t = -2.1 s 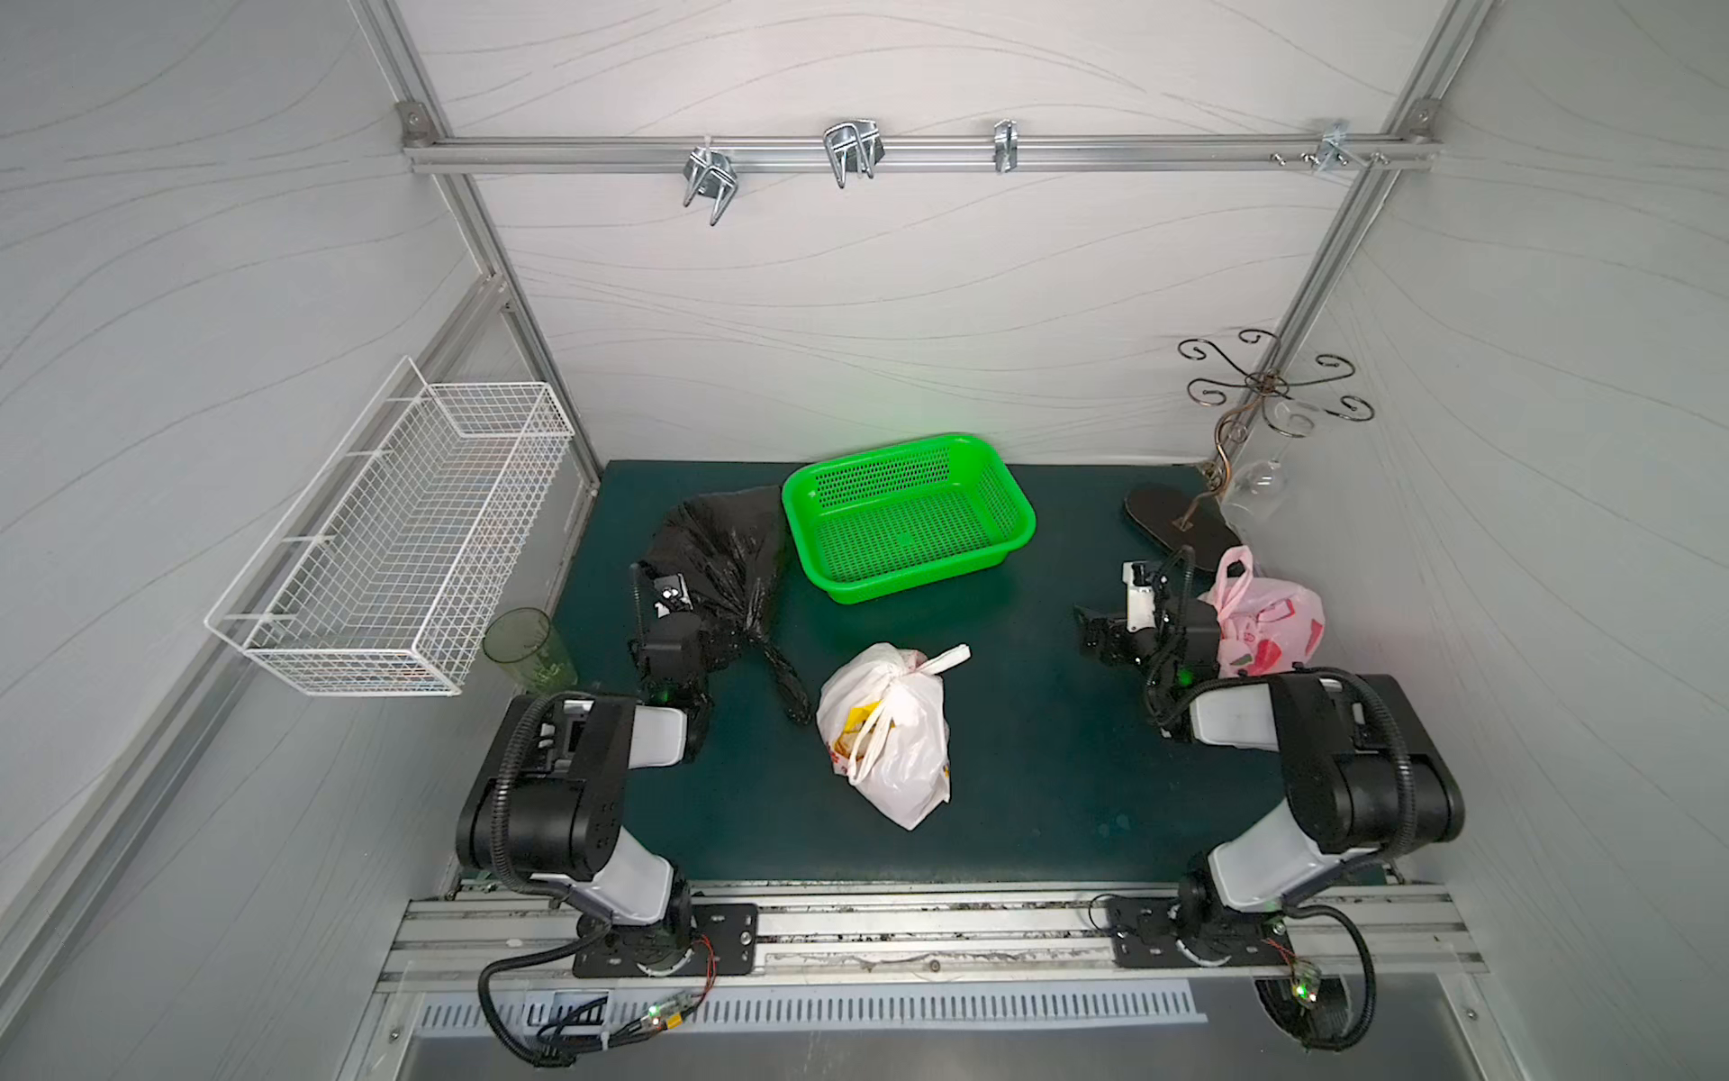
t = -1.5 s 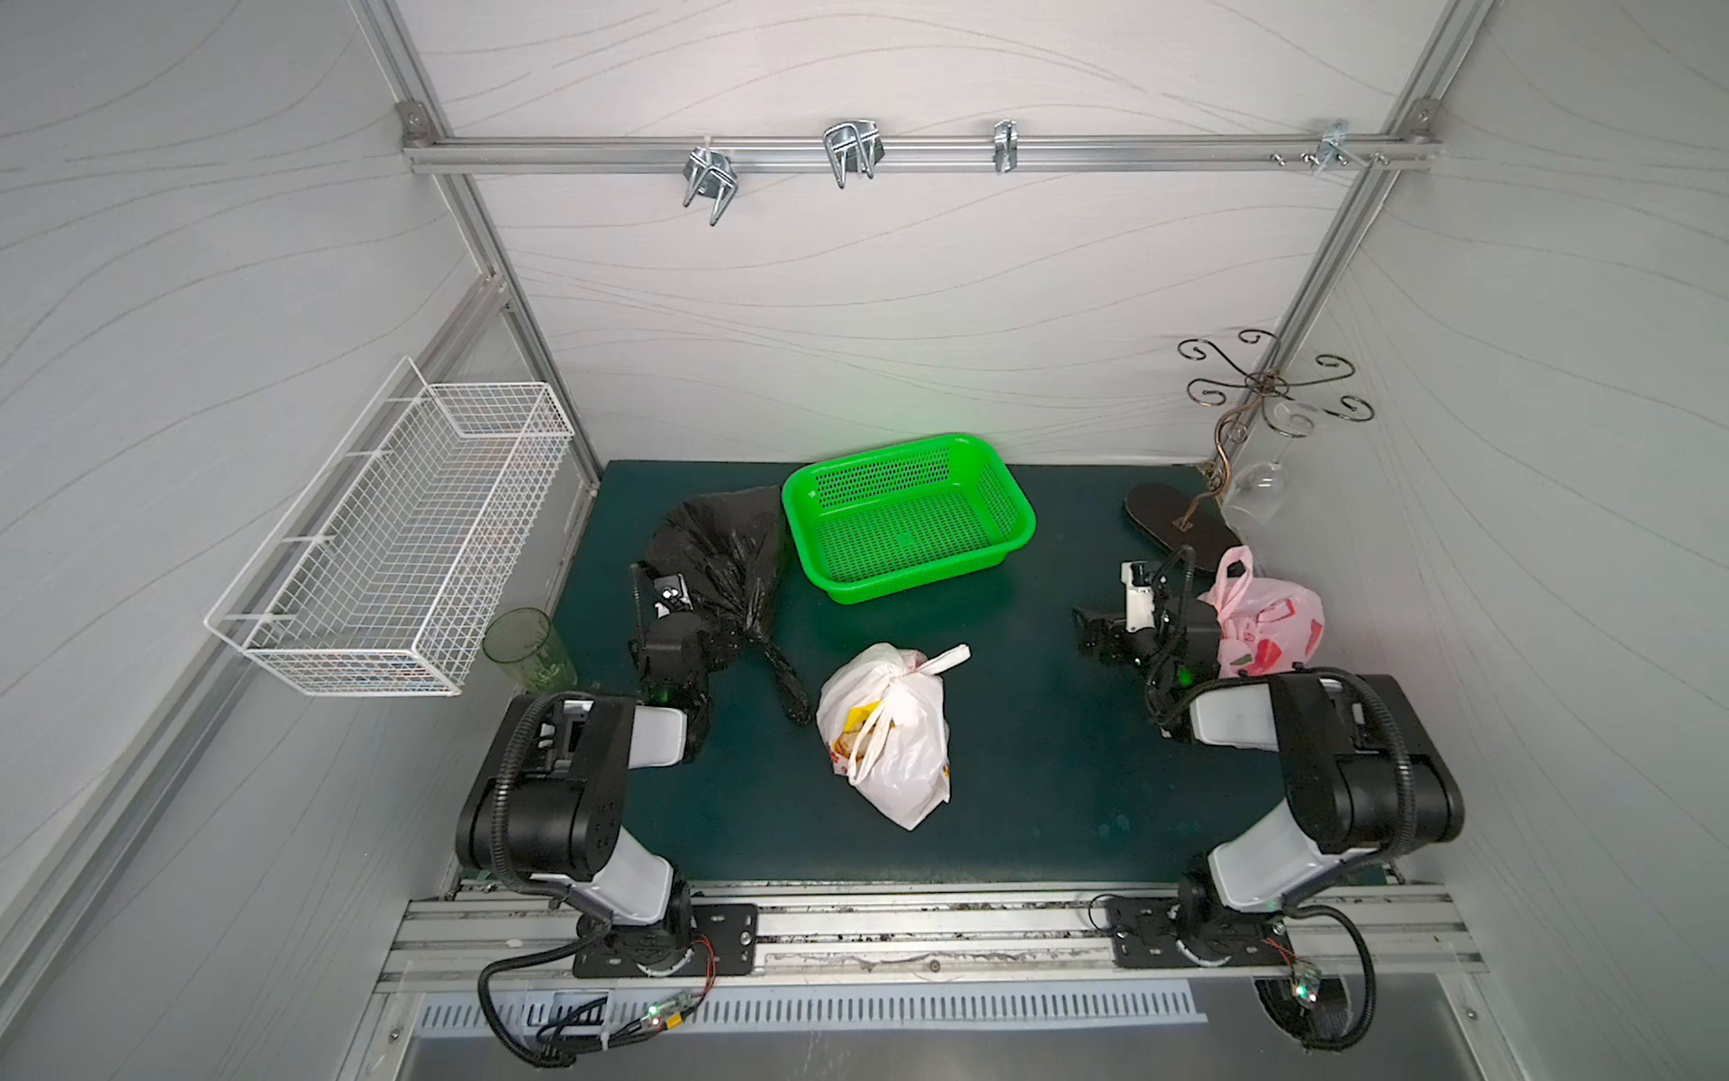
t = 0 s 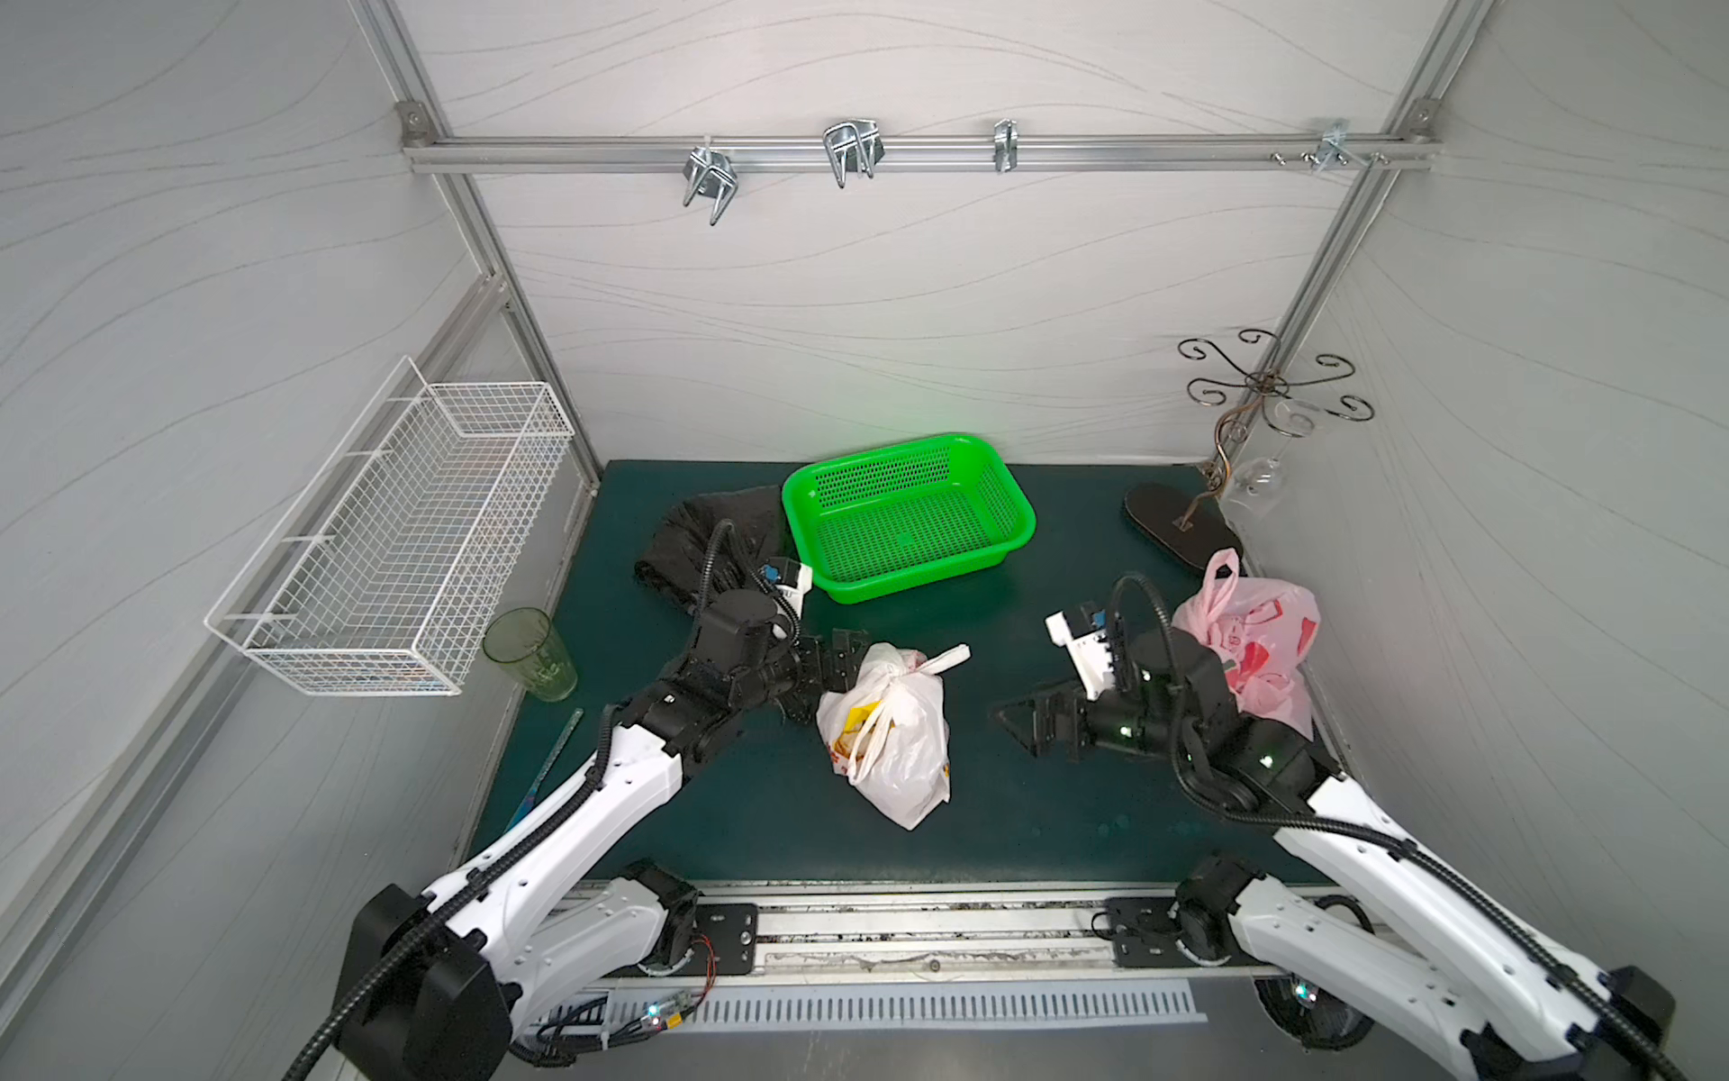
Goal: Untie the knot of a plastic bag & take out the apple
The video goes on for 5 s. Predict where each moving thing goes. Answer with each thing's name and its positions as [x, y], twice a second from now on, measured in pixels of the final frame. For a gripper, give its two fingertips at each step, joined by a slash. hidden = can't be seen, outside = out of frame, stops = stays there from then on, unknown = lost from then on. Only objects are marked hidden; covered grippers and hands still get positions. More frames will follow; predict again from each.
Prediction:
white plastic bag: [886, 730] [886, 730] [886, 730] [886, 730] [890, 732] [897, 740] [898, 752] [900, 759] [902, 759] [907, 759] [922, 735]
robot's left gripper: [810, 633]/[868, 642] [844, 665]/[879, 672] [853, 658]/[887, 669] [864, 660]/[881, 666] [870, 665]/[896, 679] [850, 669]/[875, 684] [886, 676]/[899, 686] [881, 691]/[896, 706] [866, 690]/[882, 708] [892, 686]/[903, 698] [896, 697]/[896, 697]
robot's right gripper: [993, 710]/[1037, 690] [972, 748]/[1014, 720] [945, 725]/[970, 706] [926, 722]/[938, 713] [934, 715]/[934, 714] [927, 726]/[928, 725] [926, 736]/[927, 735] [938, 749]/[941, 745] [944, 763]/[953, 750] [941, 757]/[941, 757] [963, 739]/[963, 739]

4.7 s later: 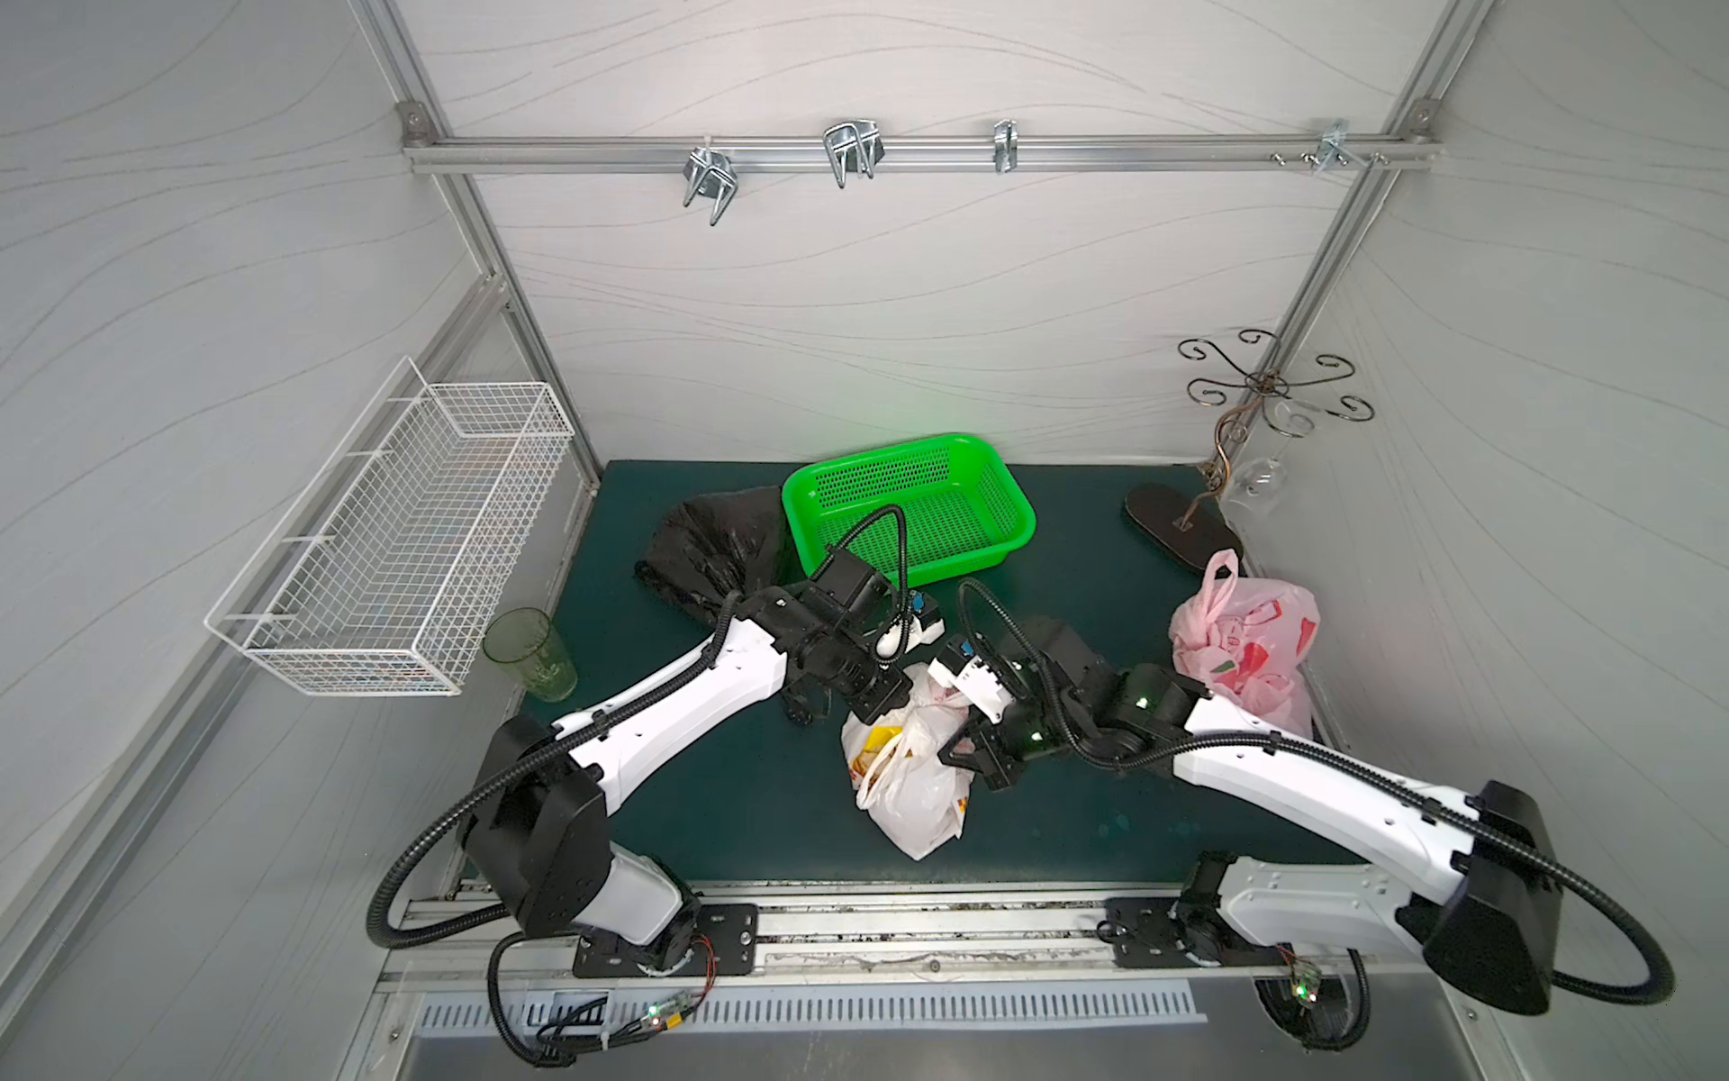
white plastic bag: [910, 759] [929, 719] [939, 698] [942, 694] [943, 695] [946, 695] [946, 699] [946, 700] [947, 674] [950, 652] [957, 668]
robot's left gripper: [908, 703]/[908, 703] [857, 673]/[857, 673] [798, 682]/[798, 682] [812, 668]/[837, 679] [869, 672]/[897, 691] [880, 666]/[906, 685] [909, 696]/[938, 725] [891, 659]/[917, 679] [866, 624]/[866, 624] [882, 545]/[882, 545] [857, 736]/[857, 736]
robot's right gripper: [942, 758]/[942, 758] [1003, 701]/[1003, 701] [1054, 676]/[1054, 676] [1029, 693]/[1064, 680] [1003, 691]/[1037, 670] [955, 667]/[983, 647] [965, 633]/[965, 633] [975, 635]/[976, 635] [1017, 592]/[1017, 592] [1010, 518]/[1010, 518] [1062, 739]/[1062, 739]

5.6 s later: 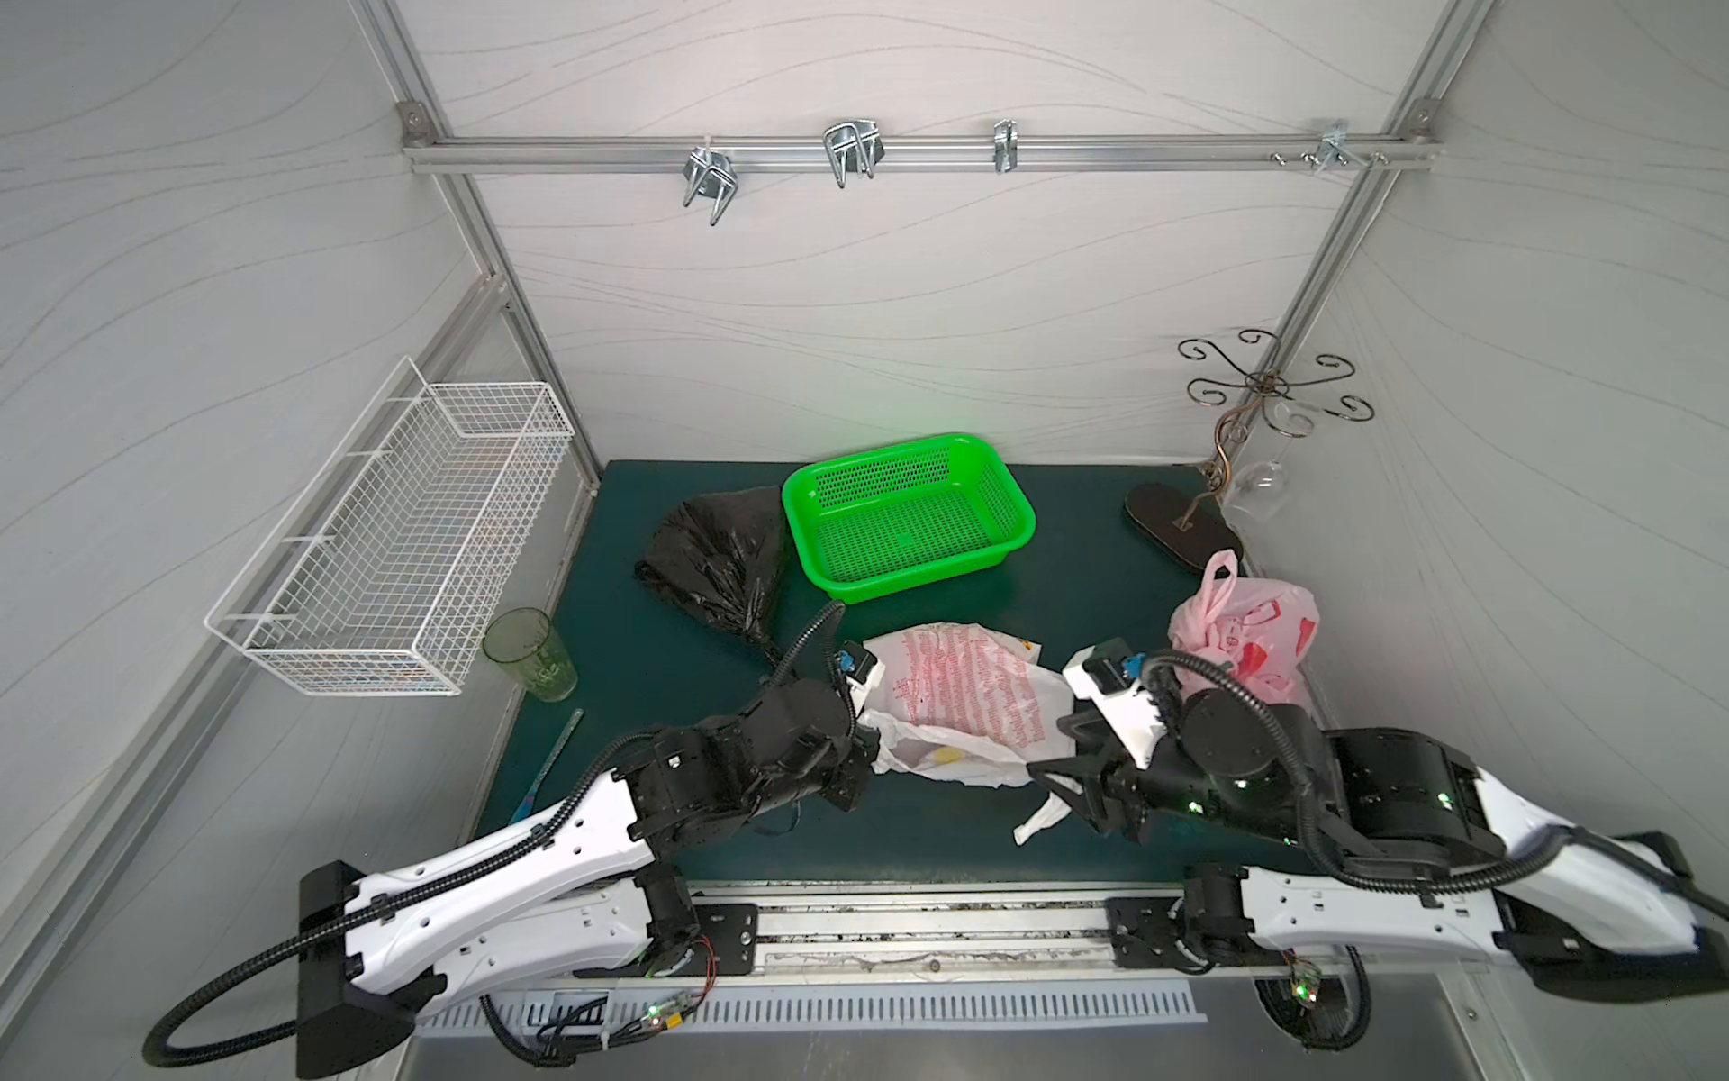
white plastic bag: [967, 705] [967, 688] [959, 695] [973, 724] [979, 737] [978, 735] [976, 733] [975, 721] [938, 666] [927, 675] [915, 684]
robot's left gripper: [879, 736]/[879, 736] [882, 729]/[882, 729] [869, 743]/[893, 768] [922, 616]/[959, 657] [1000, 755]/[1018, 807] [994, 753]/[1008, 802] [996, 778]/[1003, 802] [961, 674]/[961, 674] [908, 586]/[908, 586] [888, 589]/[888, 589] [920, 637]/[920, 637]
robot's right gripper: [1026, 765]/[1054, 726] [965, 763]/[980, 746] [967, 740]/[989, 719] [1016, 742]/[1038, 724] [1145, 735]/[1175, 727] [1172, 722]/[1208, 719] [1182, 721]/[1212, 718] [1150, 729]/[1171, 724] [1001, 747]/[1011, 736] [955, 696]/[956, 696] [932, 663]/[932, 663]

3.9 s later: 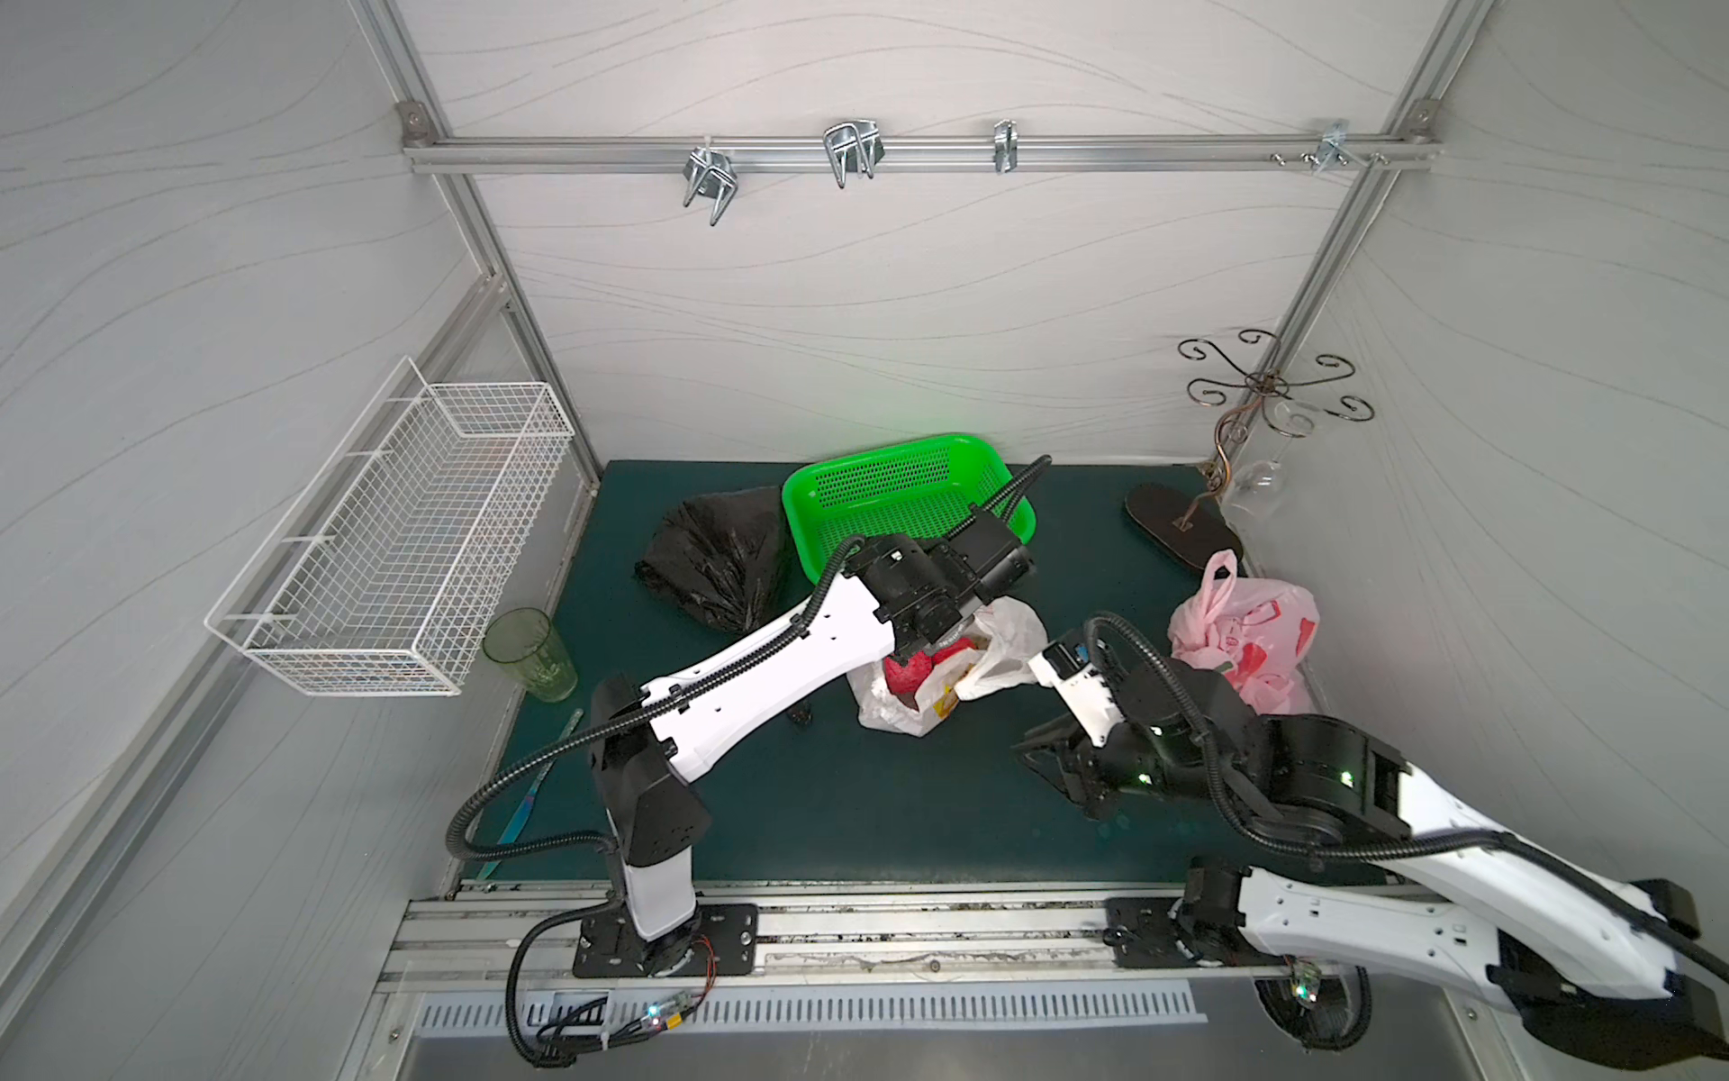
white plastic bag: [940, 665] [928, 674] [917, 683] [905, 692] [902, 681] [905, 676] [907, 687] [901, 689] [907, 686] [919, 695] [927, 709]
red apple: [943, 651] [933, 661] [923, 671] [913, 681] [916, 651] [908, 649] [915, 654] [920, 663] [910, 666] [903, 669] [906, 684]
red apple: [905, 670] hidden hidden hidden hidden hidden [878, 681] [875, 689] [881, 696] hidden hidden
robot's left gripper: [915, 590]/[915, 590] [885, 585]/[885, 585] [917, 636]/[917, 636] [926, 642]/[926, 642] [888, 620]/[888, 620] [874, 613]/[874, 613] [899, 633]/[899, 633] [904, 629]/[904, 629] [908, 650]/[908, 650] [915, 636]/[915, 636] [906, 662]/[906, 662]
robot's right gripper: [1015, 750]/[1027, 736] [957, 699]/[957, 699] [935, 666]/[935, 666] [922, 650]/[922, 650] [987, 717]/[987, 717] [996, 702]/[996, 702] [905, 734]/[905, 734] [891, 803]/[891, 803] [1009, 656]/[1009, 656] [950, 675]/[950, 675] [933, 786]/[933, 786]

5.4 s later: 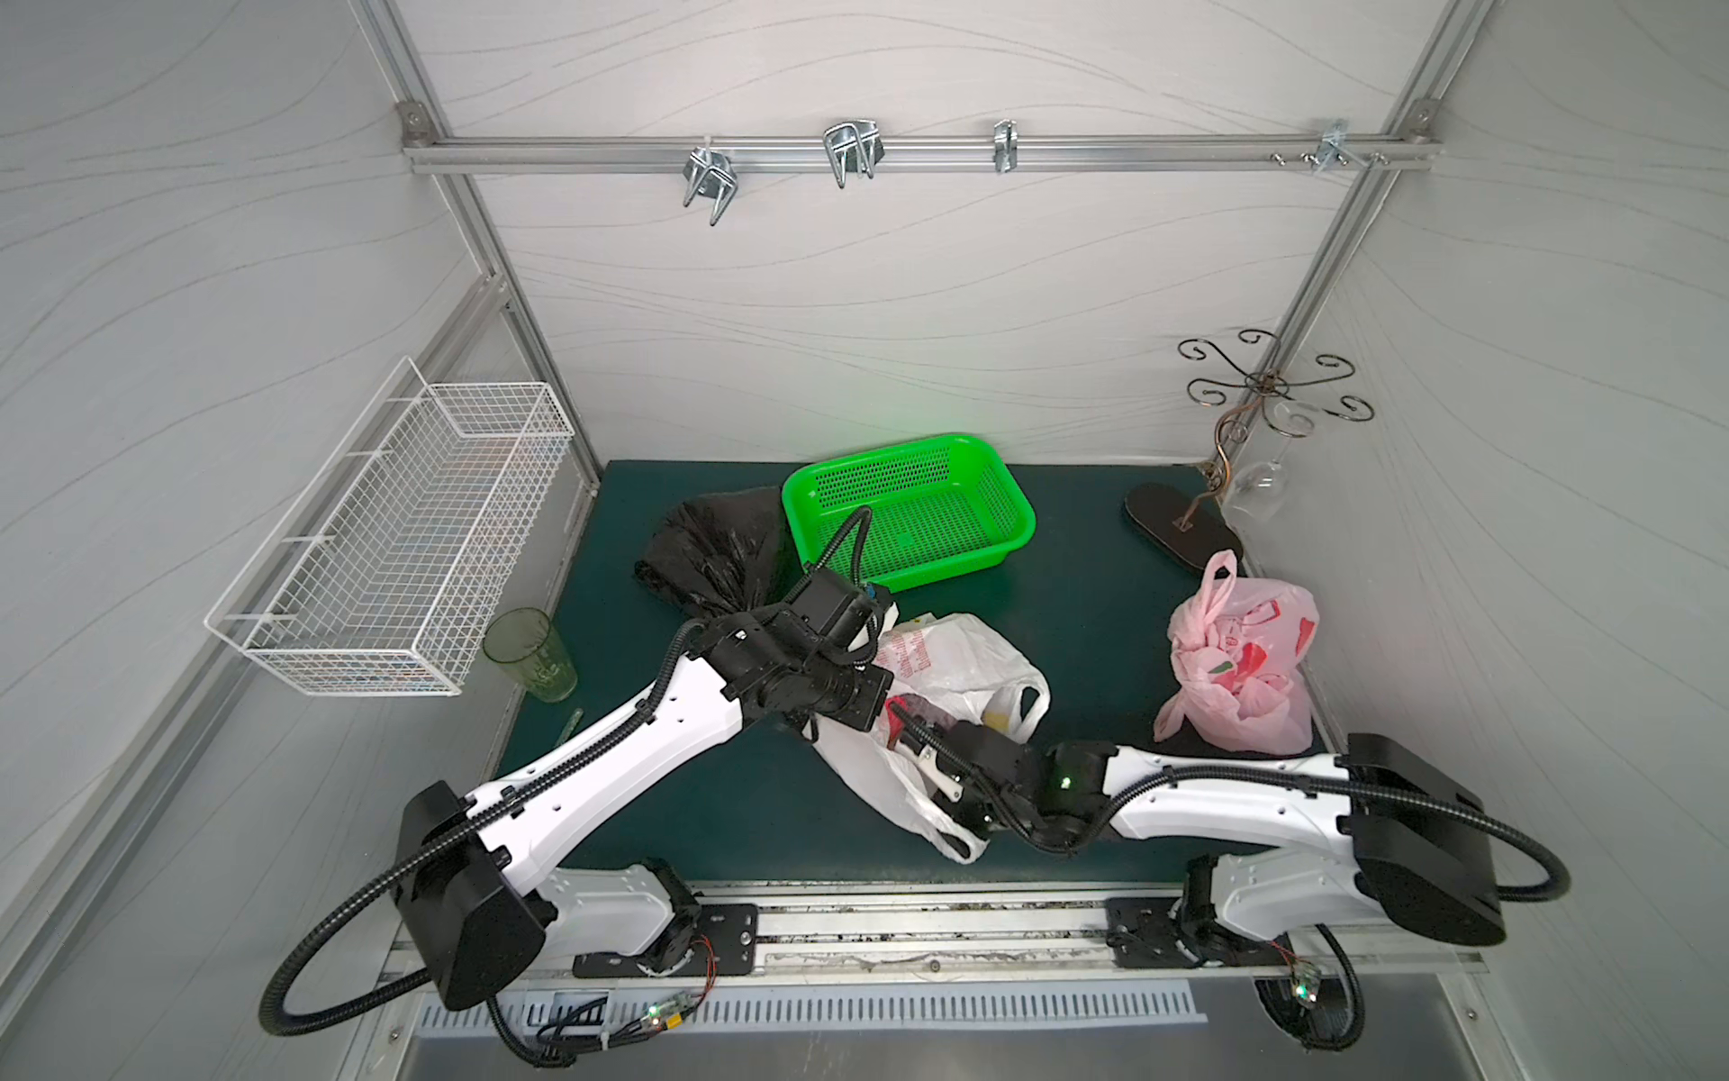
white plastic bag: [929, 724] [916, 721] [902, 717] [889, 713] [891, 715] [890, 722] [902, 711] [911, 717] stops
red apple: [910, 716] hidden hidden hidden hidden [935, 681] [983, 643] [978, 583] [973, 523] [931, 502] [901, 524]
robot's left gripper: [880, 698]/[880, 698] [877, 702]/[877, 702] [871, 707]/[871, 707] [845, 721]/[845, 721] [847, 722]/[847, 722] [849, 721]/[849, 721] [862, 707]/[862, 707] [885, 696]/[885, 696] stops
robot's right gripper: [928, 812]/[928, 812] [915, 760]/[934, 740] [888, 739]/[924, 704] [850, 735]/[887, 700] [858, 737]/[888, 711] [898, 701]/[930, 672] [965, 653]/[1000, 631] [978, 570]/[1014, 558] [958, 519]/[994, 517] [920, 496]/[955, 493] [904, 494]/[957, 485]

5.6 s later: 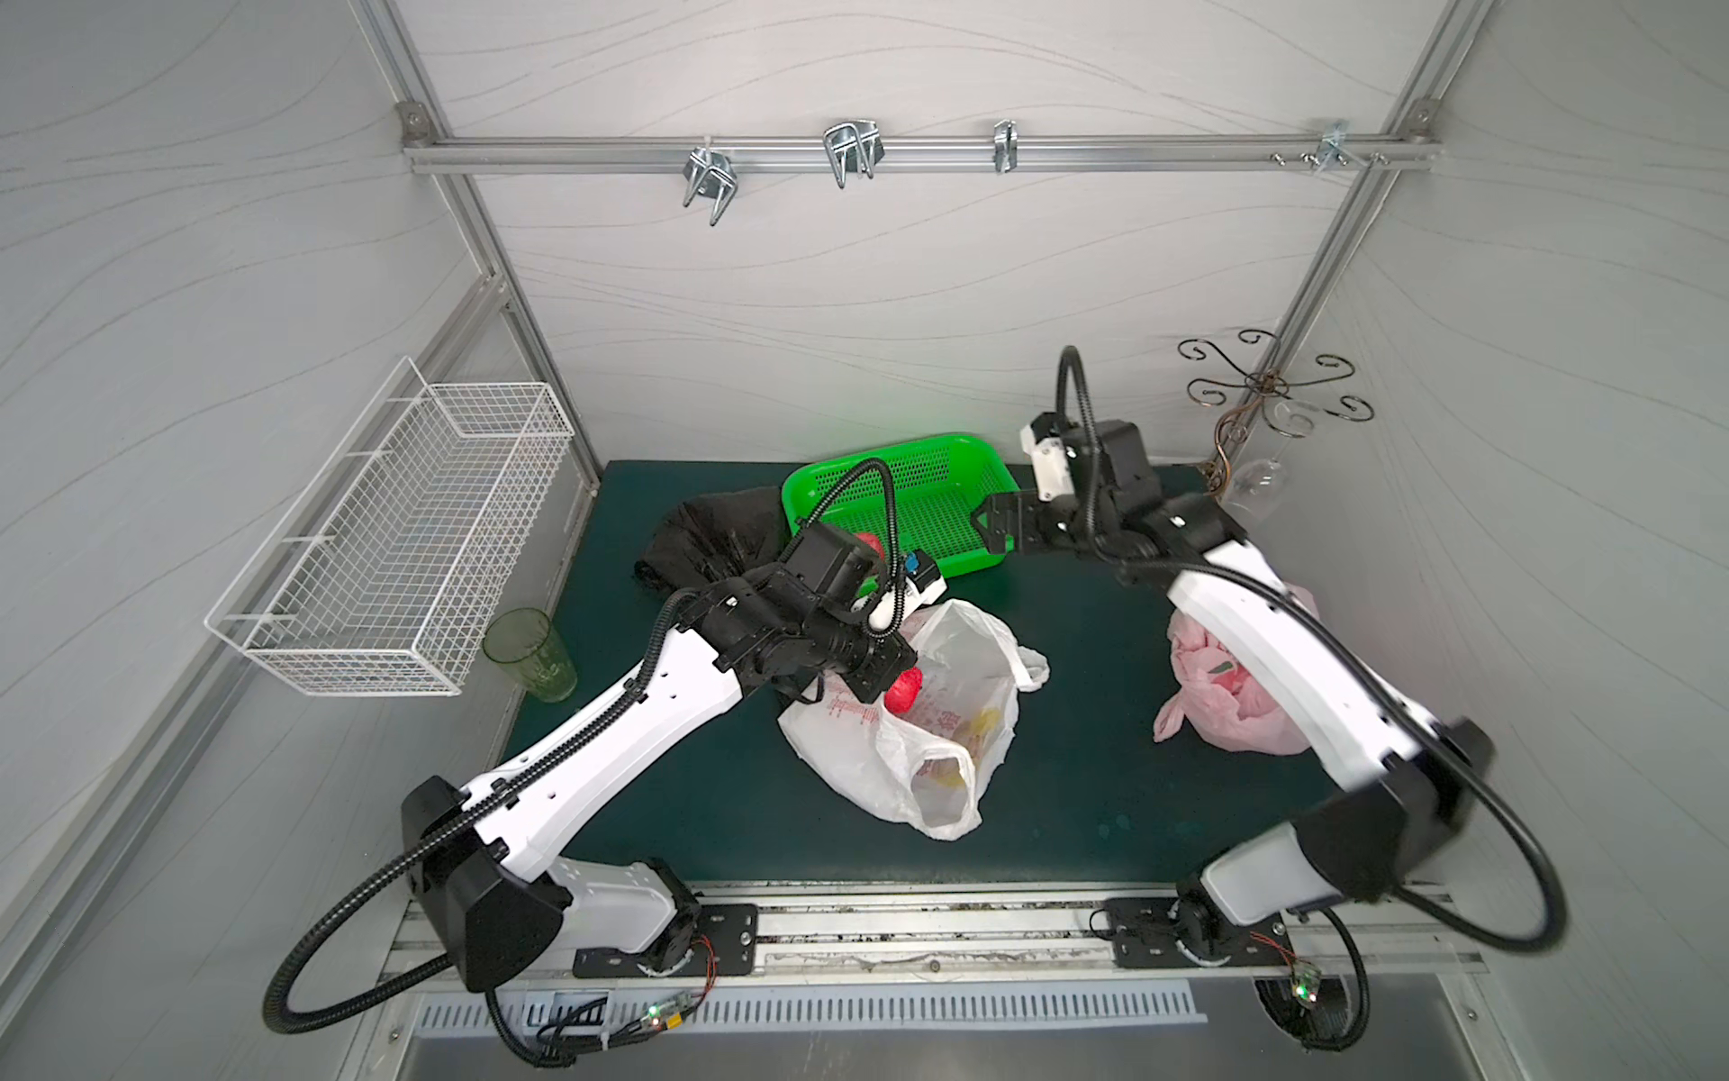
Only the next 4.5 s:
white plastic bag: [916, 719] [916, 724] [913, 730] [912, 730] [911, 729] [912, 726] [913, 727] [906, 723] [887, 705] [868, 687]
robot's left gripper: [915, 660]/[915, 660] [916, 682]/[916, 682] [914, 680]/[914, 680] [914, 683]/[914, 683] [915, 684]/[915, 684] [915, 684]/[915, 684] [915, 684]/[915, 684] [914, 685]/[914, 685] [876, 680]/[876, 680] [837, 669]/[837, 669]
robot's right gripper: [976, 519]/[1038, 511] [997, 698]/[1051, 652] [989, 756]/[1025, 712] [1018, 712]/[1056, 678] [974, 734]/[991, 716] [938, 736]/[971, 705] [957, 732]/[983, 698] [904, 717]/[953, 678] [869, 696]/[919, 661] [845, 668]/[891, 639]

